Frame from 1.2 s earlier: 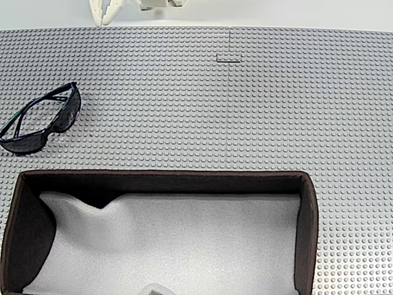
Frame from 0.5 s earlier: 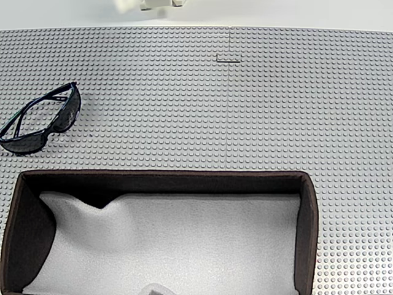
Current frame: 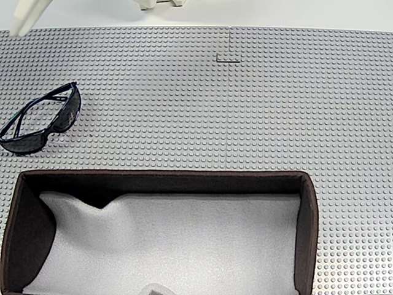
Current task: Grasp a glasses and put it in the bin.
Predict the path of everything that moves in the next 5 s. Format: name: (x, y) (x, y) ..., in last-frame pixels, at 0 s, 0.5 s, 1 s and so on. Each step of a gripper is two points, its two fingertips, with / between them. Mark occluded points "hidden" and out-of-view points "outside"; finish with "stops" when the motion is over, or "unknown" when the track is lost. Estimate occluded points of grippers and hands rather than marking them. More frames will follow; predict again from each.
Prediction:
black sunglasses: (44, 121) (44, 121) (45, 121) (44, 118) (41, 113) (43, 116) (70, 171) (86, 190) (102, 207) (113, 233) (124, 259)
white robot gripper: (13, 36)/(21, 36) (43, 95)/(55, 82) (49, 125)/(60, 106) (44, 129)/(54, 113) (34, 113)/(42, 105) (42, 104)/(49, 100) (85, 163)/(88, 155) (110, 198)/(112, 187) (126, 219)/(126, 203) outside outside

